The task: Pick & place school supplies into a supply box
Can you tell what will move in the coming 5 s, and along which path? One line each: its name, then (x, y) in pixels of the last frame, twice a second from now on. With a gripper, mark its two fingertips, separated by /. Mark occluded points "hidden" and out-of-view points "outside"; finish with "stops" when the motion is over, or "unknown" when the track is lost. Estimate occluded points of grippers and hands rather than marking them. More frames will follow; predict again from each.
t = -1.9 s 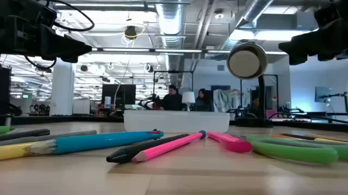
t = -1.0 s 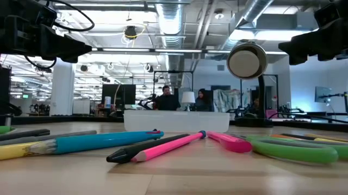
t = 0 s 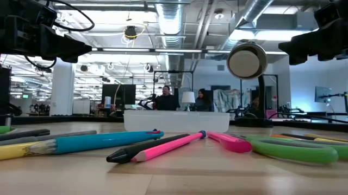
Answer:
robot's left gripper: (91, 50)/(85, 48) (91, 51)/(85, 47) (92, 46)/(86, 40) outside outside (136, 8)/(132, 2) (103, 21)/(98, 13) (40, 63)/(35, 56) outside outside outside
robot's right gripper: (291, 41)/(280, 46) (291, 40)/(279, 45) (282, 32)/(274, 40) outside/(278, 8) outside outside outside/(234, 3) (234, 17)/(224, 20) stops

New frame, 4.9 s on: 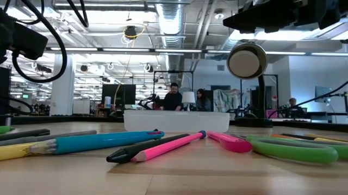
green pen: (3, 129) (3, 129) (5, 130) (7, 130) (12, 131) (32, 97) (119, 84) (154, 91) (164, 97) hidden hidden
robot's left gripper: outside outside outside outside outside (24, 97)/(23, 98) (132, 84)/(132, 84) (160, 86)/(160, 86) (162, 110)/(163, 111) (166, 92)/(167, 94) (142, 67)/(141, 69)
robot's right gripper: (234, 18)/(224, 22) (234, 18)/(224, 21) (234, 18)/(225, 21) (234, 18)/(225, 21) (234, 18)/(225, 21) (234, 18)/(225, 21) (235, 13)/(225, 17) (239, 16)/(228, 20) (240, 20)/(229, 24) (244, 59)/(240, 64) (274, 80)/(274, 88)

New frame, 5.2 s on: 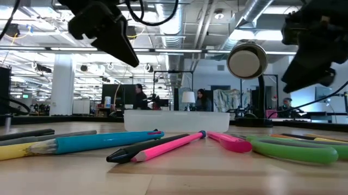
robot's left gripper: (137, 63)/(136, 65) (129, 54)/(128, 56) (129, 54)/(128, 56) (126, 56)/(125, 59) (125, 57)/(124, 60) stops
robot's right gripper: (284, 82)/(285, 91) (329, 118)/(331, 123) (339, 137)/(342, 141) (341, 145)/(347, 148) outside outside (340, 143)/(339, 142) (336, 142)/(334, 141) outside outside outside

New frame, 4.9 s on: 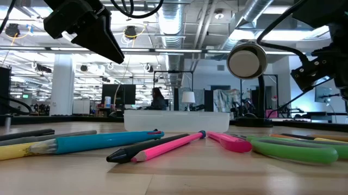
yellow pencil: (335, 138) (335, 138) (334, 138) (334, 138) (326, 137) (319, 136) (317, 118) (260, 91) (219, 90) (185, 96) hidden
robot's left gripper: (123, 59)/(122, 62) (123, 59)/(122, 62) (123, 59)/(122, 62) (123, 59)/(122, 62) (123, 59)/(122, 62) (123, 59)/(122, 62) (123, 59)/(122, 62) (123, 57)/(123, 60) (98, 54)/(97, 57) (89, 43)/(87, 45) (88, 44)/(87, 45)
robot's right gripper: outside outside outside outside outside (343, 138)/(343, 138) (334, 127)/(334, 127) (263, 87)/(263, 87) (200, 77)/(200, 77) (184, 93)/(184, 93) (184, 102)/(184, 102)

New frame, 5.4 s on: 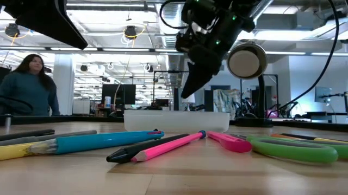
robot's left gripper: (85, 47)/(84, 48) (50, 80)/(43, 79) (54, 98)/(52, 96) (42, 111)/(43, 108) (30, 116)/(24, 112) (28, 127)/(28, 124) (25, 138)/(26, 137) (5, 140)/outside (11, 140)/outside (6, 142)/(3, 143) (10, 140)/(9, 141)
robot's right gripper: (183, 95)/(184, 95) (214, 77)/(213, 77) (236, 75)/(234, 73) (247, 66)/(245, 64) (247, 59)/(245, 58) (248, 60)/(246, 58) (247, 60)/(245, 58) (246, 59)/(245, 58) (246, 59)/(244, 58) (244, 58)/(242, 57) (244, 58)/(242, 57)

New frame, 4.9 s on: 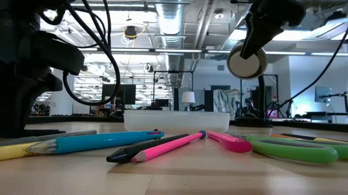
black pen: (23, 134) (34, 113) (108, 95) (160, 90) hidden hidden hidden hidden hidden hidden hidden
robot's left gripper: (9, 142)/(7, 142) (41, 112)/(40, 112) (127, 83)/(127, 83) (171, 86)/(171, 85) (168, 107)/(169, 107) (162, 97)/(162, 97) (126, 73)/(123, 74) (108, 57)/(104, 58) (105, 51)/(101, 52) stops
robot's right gripper: (244, 58)/(242, 57) (244, 58)/(242, 57) (246, 57)/(244, 56) (261, 53)/(257, 52) (273, 49)/(269, 49) (276, 41)/(274, 45) (310, 99)/(307, 98) (307, 112)/(310, 111) (314, 128)/(318, 124) (313, 133)/(316, 130) (333, 151)/(334, 146)

